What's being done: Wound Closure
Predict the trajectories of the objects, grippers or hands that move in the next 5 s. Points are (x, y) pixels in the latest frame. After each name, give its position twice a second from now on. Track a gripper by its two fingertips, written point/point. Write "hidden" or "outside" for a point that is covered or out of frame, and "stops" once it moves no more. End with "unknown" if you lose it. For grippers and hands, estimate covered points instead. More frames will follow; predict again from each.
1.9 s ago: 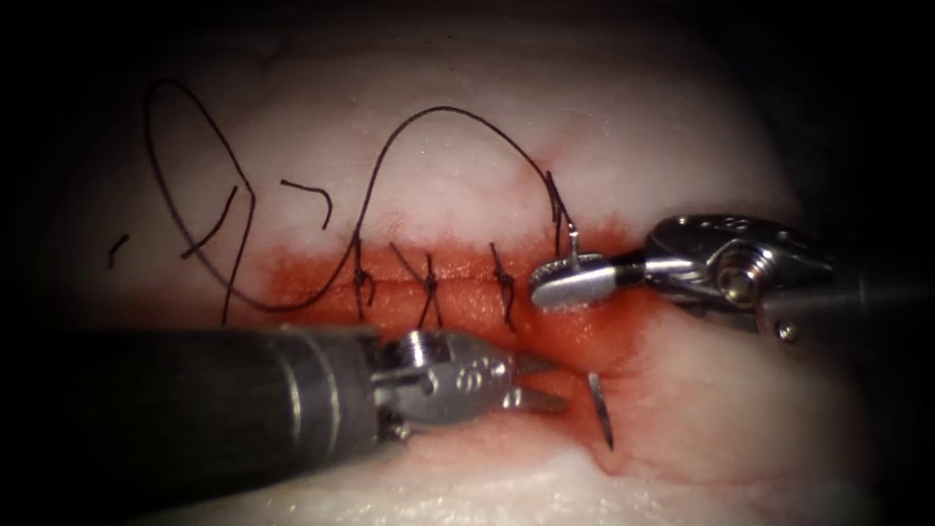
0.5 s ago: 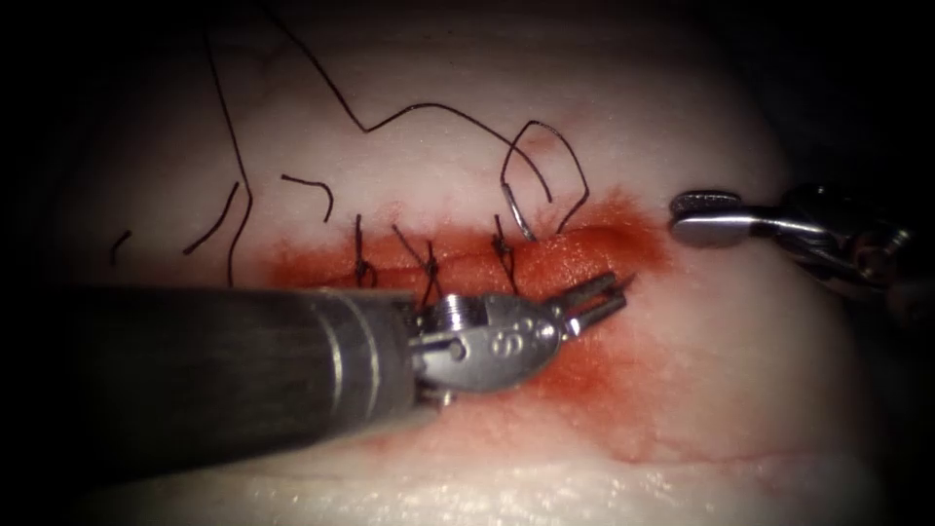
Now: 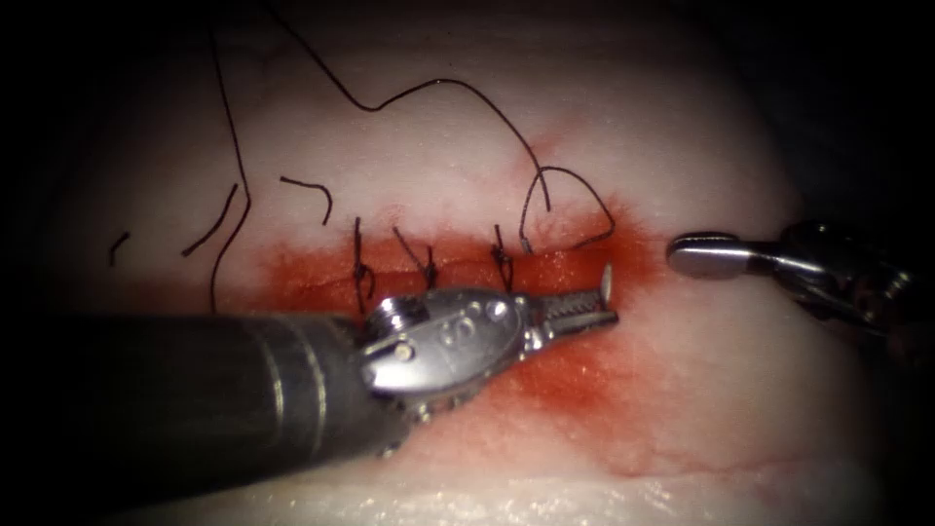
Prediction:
curved suture needle: (573, 282) (599, 288) (568, 212) (515, 202) (492, 221) (485, 291) (450, 368) (350, 366) (237, 300) (231, 281) (219, 234)
long black suture thread: (365, 153) (354, 175) (358, 183) (370, 191) (373, 201) (369, 218) (424, 219) (485, 186) (444, 166) (439, 162) (431, 183)
left gripper: (611, 304)/(618, 317) (618, 300)/(618, 314) (589, 225)/(590, 259) (526, 262)/(533, 304) (501, 323)/(509, 370) (496, 409)/(505, 454) (463, 489)/(470, 514) (357, 482)/(367, 501) (237, 408)/(250, 454) (232, 381)/(244, 426) (222, 317)/(234, 358)
right gripper: (669, 245)/(669, 259) (641, 276)/(641, 292) (641, 275)/(638, 354) (642, 257)/(629, 345) (609, 257)/(583, 328) (582, 285)/(567, 317) (560, 356)/(554, 373) (562, 367)/(551, 423) (604, 300)/(588, 390) (590, 295)/(584, 324) (571, 373)/(565, 392)

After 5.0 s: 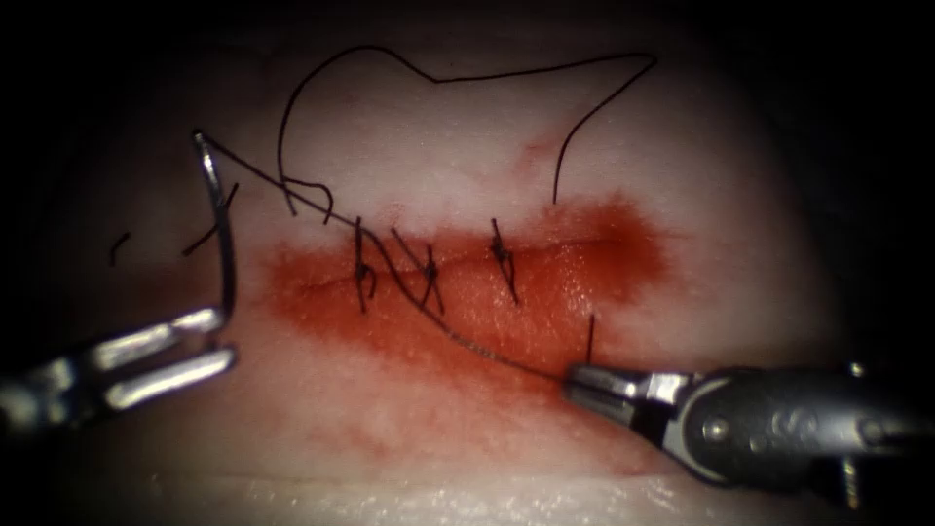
curved suture needle: (219, 234) (126, 178) (105, 146) (107, 151) (116, 155) (95, 144) (61, 124) (69, 124) (82, 124) (105, 131) (105, 139)
long black suture thread: (431, 183) (402, 175) (390, 156) (393, 167) (390, 208) (390, 207) (405, 145) (405, 144) (405, 154) (402, 226) (373, 300)
left gripper: (222, 317)/(234, 358) (112, 243)/(126, 279) (77, 196)/(89, 229) (89, 199)/(102, 231) (104, 204)/(117, 237) (74, 188)/(85, 220) (26, 162)/(38, 191) (37, 161)/(49, 189) (53, 163)/(65, 191) (83, 172)/(95, 199) (86, 175)/(96, 203)
right gripper: (571, 373)/(565, 392) (530, 358)/(510, 482) (589, 267)/(573, 374) (579, 300)/(572, 344) (524, 386)/(517, 409) (512, 396)/(501, 463) (595, 287)/(576, 404) (590, 261)/(551, 358) (578, 297)/(565, 330) (527, 416)/(520, 437) outside

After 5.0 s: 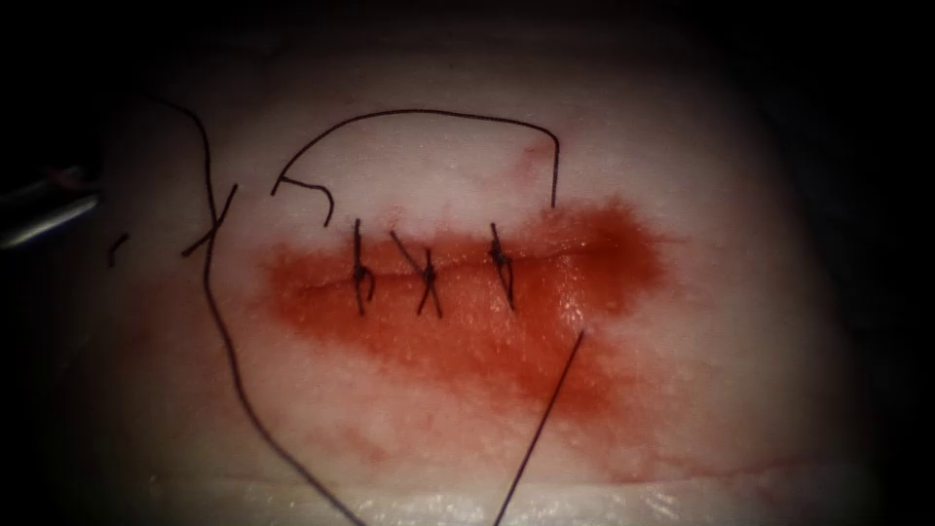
curved suture needle: (105, 139) (76, 117) (79, 112) (85, 110) (93, 112) (97, 114) (99, 114) (96, 110) (91, 106) (104, 95) (185, 58)
long black suture thread: (373, 300) (387, 226) (387, 216) (393, 188) (400, 227) (380, 295) (343, 347) (325, 362) (311, 368) (302, 369) (315, 354)
left gripper: (86, 175)/(96, 203) (47, 152)/(57, 180) (52, 149)/(62, 176) (59, 150)/(70, 177) (69, 154)/(80, 179) (74, 155)/(86, 180) (76, 155)/(87, 181) (73, 151)/(84, 177) (69, 147)/(80, 171) (86, 134)/(96, 157) (188, 89)/(199, 110)
right gripper: outside (589, 365)/(583, 487) (610, 273)/(600, 385) (599, 257)/(591, 312) (568, 357)/(564, 378) outside outside outside outside (745, 316)/(722, 451) (693, 224)/(666, 353)

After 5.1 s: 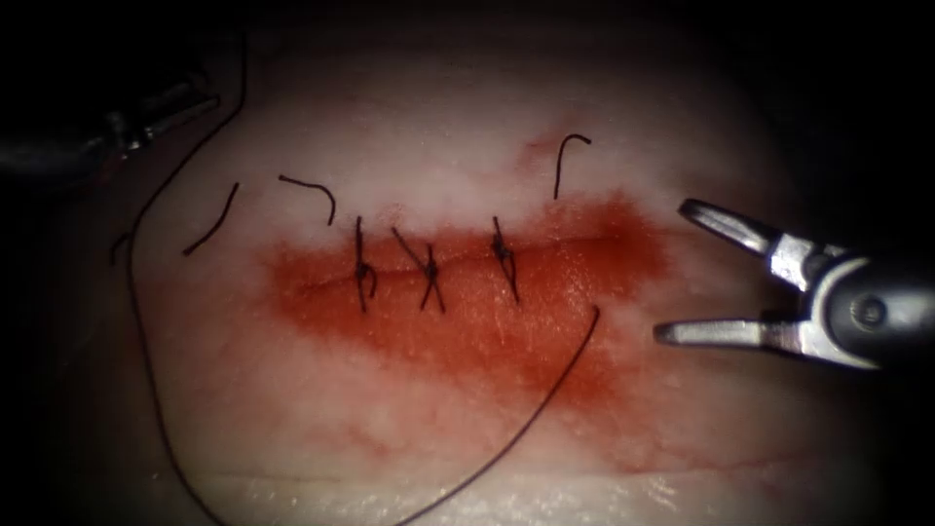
curved suture needle: (202, 51) (318, 80) (359, 107) (359, 107) (360, 106) (362, 104) (364, 102) (365, 101) (365, 101) (364, 114) (364, 117)
long black suture thread: (317, 351) (334, 329) (329, 314) (329, 314) (331, 313) (328, 310) (324, 307) (321, 304) (324, 289) (427, 221) (462, 196)
left gripper: (209, 80)/(219, 101) (301, 85)/(328, 152) (235, 54)/(283, 213) (142, 152)/(121, 309) (205, 265)/(127, 387) (201, 247)/(140, 342) (196, 229)/(153, 297) (196, 216)/(172, 255) (192, 214)/(186, 234) (344, 134)/(345, 156) (418, 151)/(421, 171)
right gripper: (682, 206)/(654, 333) (674, 219)/(649, 315) (670, 232)/(645, 319) (667, 239)/(642, 324) (663, 245)/(638, 329) (659, 249)/(634, 333) (656, 253)/(631, 336) (652, 257)/(627, 340) (650, 264)/(630, 333) (497, 246)/(491, 277) (452, 205)/(447, 229)

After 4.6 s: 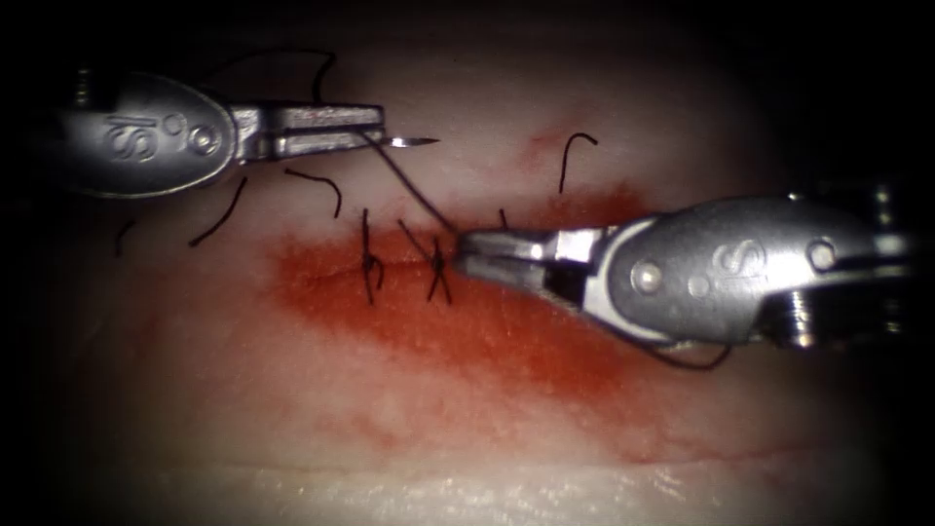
curved suture needle: (364, 117) (364, 117) (364, 117) (380, 123) stops
long black suture thread: (453, 205) (464, 194) (475, 183) (444, 189) (447, 182) (450, 190) (446, 209) (446, 202) (446, 194) (441, 181) (427, 159)
left gripper: (383, 114)/(384, 137) (427, 161)/(430, 180) (470, 207)/(476, 222) (434, 220)/(441, 246) (500, 160)/(504, 183) (547, 184)/(548, 202) (536, 281)/(537, 299) (539, 261)/(540, 280) (542, 241)/(542, 260) (526, 177)/(527, 195) (495, 43)/(497, 60)
right gripper: (459, 241)/(456, 263) (450, 196)/(445, 220) (441, 150)/(434, 177) (469, 114)/(446, 213) (489, 157)/(473, 271) (517, 174)/(500, 283) (548, 139)/(517, 230) (558, 126)/(529, 194) (568, 112)/(541, 157) (567, 127)/(546, 154) (554, 194)/(544, 211)

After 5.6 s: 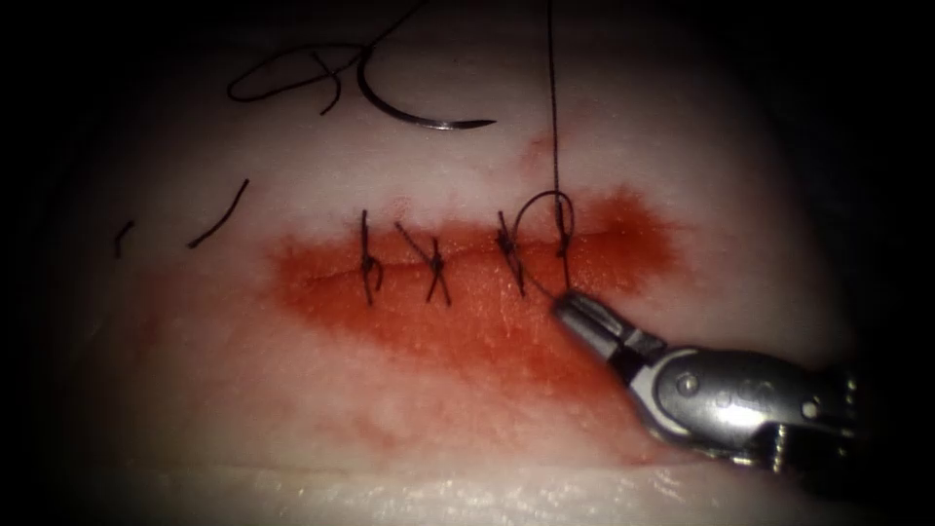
curved suture needle: (411, 104) (418, 104) (427, 99) (434, 98) (444, 96) (455, 88) (438, 93) (418, 109) (412, 118) (406, 122) (405, 123)
long black suture thread: (467, 139) (504, 146) (536, 169) (561, 188) (570, 200) (541, 205) (478, 201) (453, 208) (434, 219) (413, 222) (409, 231)
bent black thread offcut: (329, 82) (336, 29) hidden hidden hidden hidden hidden (261, 112) (241, 177) (236, 205) (241, 225)
left gripper: outside outside outside outside outside outside outside outside (347, 126)/(354, 151) (323, 212)/(332, 240) (367, 305)/(374, 330)
right gripper: (564, 295)/(555, 308) (576, 335)/(564, 349) (598, 380)/(586, 395) (621, 418)/(607, 432) (633, 434)/(617, 449) (645, 388)/(609, 440) (612, 329)/(557, 421) (423, 306)/(393, 354) (292, 225)/(276, 246) (316, 150)/(299, 172) (365, 114)/(348, 139)

